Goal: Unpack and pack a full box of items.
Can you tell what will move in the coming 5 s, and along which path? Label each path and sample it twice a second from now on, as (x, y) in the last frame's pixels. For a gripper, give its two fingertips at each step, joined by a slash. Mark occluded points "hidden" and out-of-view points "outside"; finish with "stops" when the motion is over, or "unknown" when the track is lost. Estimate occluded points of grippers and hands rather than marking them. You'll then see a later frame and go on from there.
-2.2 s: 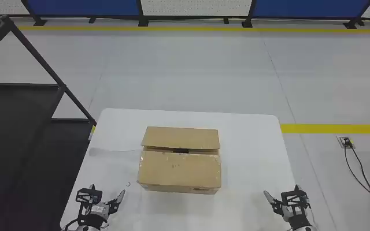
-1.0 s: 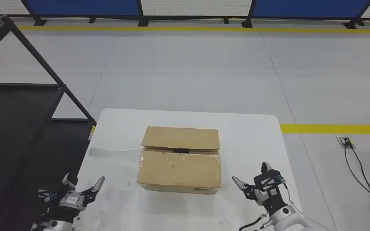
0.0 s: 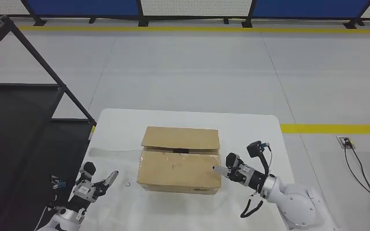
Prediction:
robot's left gripper: (89, 163)/(119, 173) (94, 158)/(123, 167) (95, 157)/(124, 165) (104, 154)/(132, 166) (114, 168)/(136, 193) (123, 171)/(146, 195) (130, 172)/(152, 198) (136, 173)/(159, 199) (137, 173)/(160, 198) (134, 172)/(158, 196) (129, 168)/(154, 189)
robot's right gripper: (214, 169)/(228, 157) (217, 160)/(229, 154) (218, 164)/(217, 155) (227, 203)/(216, 178) (221, 222)/(214, 193) (230, 219)/(218, 188) (234, 216)/(222, 186) (243, 197)/(230, 175) (241, 190)/(228, 170) (235, 161)/(225, 158) (218, 144)/(219, 156)

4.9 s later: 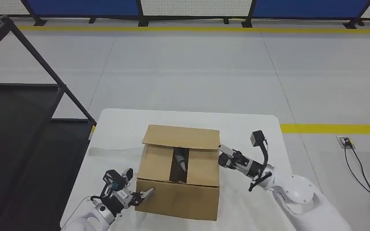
robot's left gripper: (130, 168)/(155, 189) (130, 170)/(155, 192) (130, 167)/(155, 188) (123, 161)/(149, 177) (101, 161)/(131, 160) (111, 161)/(142, 163) (118, 163)/(148, 169) (108, 163)/(138, 166) (83, 164)/(113, 160) (88, 165)/(118, 162) (92, 165)/(121, 166)
robot's right gripper: (221, 146)/(221, 157) (214, 128)/(214, 142) (212, 112)/(214, 129) (214, 105)/(215, 122) (208, 96)/(214, 114) (203, 103)/(212, 120) (202, 107)/(212, 123) (204, 100)/(211, 117) (180, 126)/(187, 136) (177, 135)/(186, 144) (167, 142)/(181, 152)

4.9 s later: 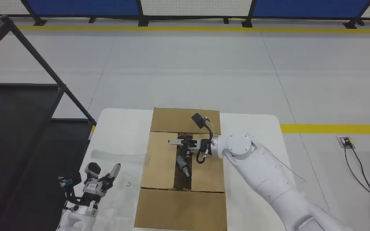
robot's left gripper: (92, 164)/(121, 165) (95, 166)/(123, 169) (100, 168)/(131, 185) (115, 170)/(149, 192) (112, 163)/(148, 176) (90, 165)/(127, 172) (77, 169)/(114, 172) (82, 173)/(117, 174) (82, 174)/(116, 175) (84, 175)/(118, 177) (77, 173)/(111, 173)
robot's right gripper: (169, 141)/(182, 150) (164, 142)/(174, 152) (159, 133)/(166, 142) (148, 131)/(155, 138) (145, 141)/(152, 144) (155, 135)/(158, 138) (170, 133)/(168, 138) (176, 133)/(172, 138) (175, 135)/(171, 140) stops

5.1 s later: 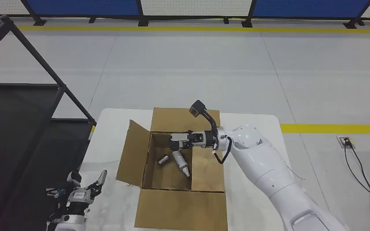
robot's left gripper: (72, 173)/(108, 171) (54, 167)/(92, 169) (112, 161)/(149, 189) (124, 154)/(156, 164) (121, 155)/(151, 162) (116, 160)/(146, 165) (118, 156)/(149, 164) (152, 158)/(181, 174) (166, 164)/(195, 177) (180, 164)/(203, 168) (194, 165)/(213, 162)
robot's right gripper: (173, 137)/(170, 142) (177, 137)/(173, 141) (202, 136)/(192, 136) (225, 143)/(210, 142) (223, 141)/(209, 140) (219, 141)/(206, 140) (217, 144)/(205, 142) (226, 154)/(213, 148) (234, 158)/(219, 152) (247, 166)/(227, 157) (264, 164)/(237, 156)

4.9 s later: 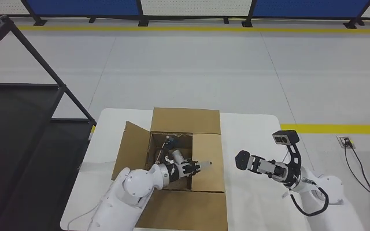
robot's left gripper: (192, 165)/(212, 163) (197, 160)/(214, 160) (210, 156)/(231, 164) (220, 156)/(246, 169) (227, 157)/(252, 168) (236, 161)/(266, 171) (234, 165)/(265, 172) (235, 163)/(266, 169) (233, 141)/(264, 147) (159, 144)/(185, 148) (105, 182)/(118, 183)
robot's right gripper: (262, 165)/(236, 157) (261, 160)/(235, 154) (289, 163)/(257, 151) (304, 170)/(271, 156) (302, 165)/(271, 154) (340, 175)/(299, 158) (348, 174)/(303, 157) (360, 176)/(309, 157) (350, 171)/(303, 153) (286, 159)/(265, 143) (211, 152)/(220, 137)

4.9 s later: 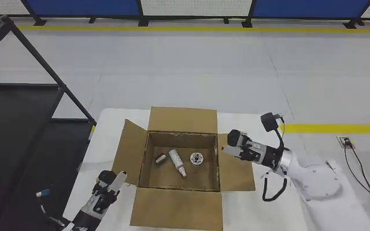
white spray bottle: (177, 163) (177, 163) (177, 163) (177, 163) (177, 163) (177, 163) (177, 163) (177, 163) (177, 162) (172, 159) (170, 156)
robot's left gripper: (110, 173)/(125, 174) (105, 189)/(117, 192) (97, 185)/(101, 179) (52, 194)/(35, 179) (60, 195)/(40, 182) (63, 192)/(40, 182) (64, 196)/(30, 192) (63, 196)/(30, 192) (60, 196)/(26, 194) (64, 195)/(32, 192) (70, 192)/(41, 188)
robot's right gripper: (223, 150)/(230, 135) (202, 149)/(212, 136) (184, 159)/(202, 141) (165, 167)/(188, 146) (158, 171)/(181, 150) (162, 172)/(184, 150) (165, 169)/(184, 151) (169, 169)/(182, 157) (174, 167)/(181, 161) (166, 162)/(173, 156) (163, 155)/(170, 149)

